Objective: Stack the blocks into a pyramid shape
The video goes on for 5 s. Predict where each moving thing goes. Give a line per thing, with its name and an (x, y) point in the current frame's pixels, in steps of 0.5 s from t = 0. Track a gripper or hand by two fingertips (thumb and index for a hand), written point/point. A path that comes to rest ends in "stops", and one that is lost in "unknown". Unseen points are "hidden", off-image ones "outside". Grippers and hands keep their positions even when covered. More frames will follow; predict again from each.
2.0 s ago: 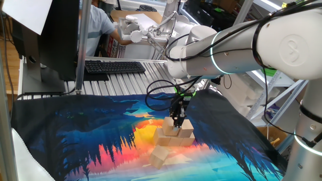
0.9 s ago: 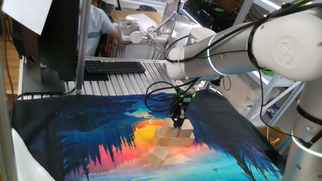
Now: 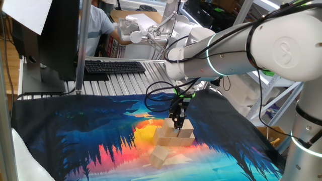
human hand on the right: (128, 34)/(134, 36) (126, 31)/(132, 33) (125, 29)/(131, 30) (125, 27)/(131, 28) (126, 25)/(132, 26) (131, 27)/(138, 28) (131, 27)/(138, 28) (131, 27)/(138, 29) (130, 29)/(137, 30) (130, 30)/(136, 32) (128, 25)/(135, 26)
gripper: (171, 119)/(174, 131) (167, 115)/(173, 128) (165, 115)/(174, 126) (161, 113)/(171, 121) (159, 113)/(171, 119) (158, 111)/(172, 118) (158, 112)/(172, 121) (157, 116)/(172, 125) (154, 121)/(169, 130) stops

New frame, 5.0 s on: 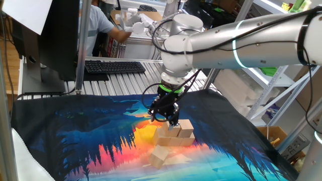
human hand on the right: (128, 25)/(135, 26) (130, 25)/(137, 26) (131, 25)/(138, 26) (131, 28)/(138, 29) (131, 30)/(138, 31) (130, 32)/(137, 33) (130, 33)/(137, 35) stops
gripper: (153, 122)/(168, 130) (154, 122)/(169, 131) (153, 126)/(168, 134) (155, 134)/(170, 143) (154, 137)/(169, 147) (153, 140)/(168, 150) (153, 142)/(167, 152) (152, 144)/(169, 156) (151, 144)/(169, 158) (152, 147)/(167, 159) (154, 149)/(164, 157)

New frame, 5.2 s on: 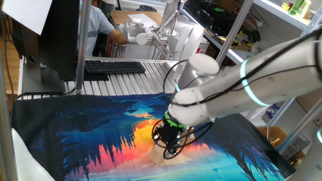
wooden cube: (158, 154) (160, 146) (161, 134) (164, 127) (168, 120) (172, 117) (175, 115) (177, 115) (179, 116) stops
human hand on the right: (130, 34)/(137, 35) (131, 29)/(138, 30) (133, 23)/(140, 24) (135, 21)/(142, 22) (137, 19)/(144, 20) (139, 18)/(146, 19) (141, 18)/(148, 19) (142, 18)/(149, 19) stops
gripper: (155, 147)/(165, 155) (156, 141)/(167, 150) (158, 128)/(168, 136) (162, 119)/(172, 128) (166, 114)/(175, 123) (170, 111)/(179, 119) (176, 110)/(183, 119) (178, 109)/(184, 118) (179, 110)/(185, 119) stops

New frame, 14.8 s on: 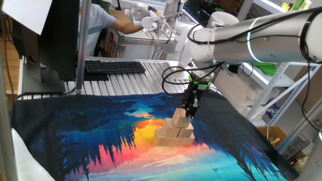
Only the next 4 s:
human hand on the right: (139, 20)/(145, 21) (139, 20)/(145, 21) (139, 20)/(145, 21) (139, 20)/(145, 21) (139, 18)/(146, 19) (139, 16)/(145, 17) (138, 14)/(144, 14) (137, 12)/(143, 12) (136, 10)/(142, 10)
gripper: (182, 112)/(185, 121) (182, 112)/(185, 121) (182, 112)/(185, 121) (182, 111)/(186, 122) (183, 110)/(189, 121) (182, 107)/(188, 118) (178, 106)/(185, 114) (178, 110)/(183, 115) (181, 113)/(181, 113)

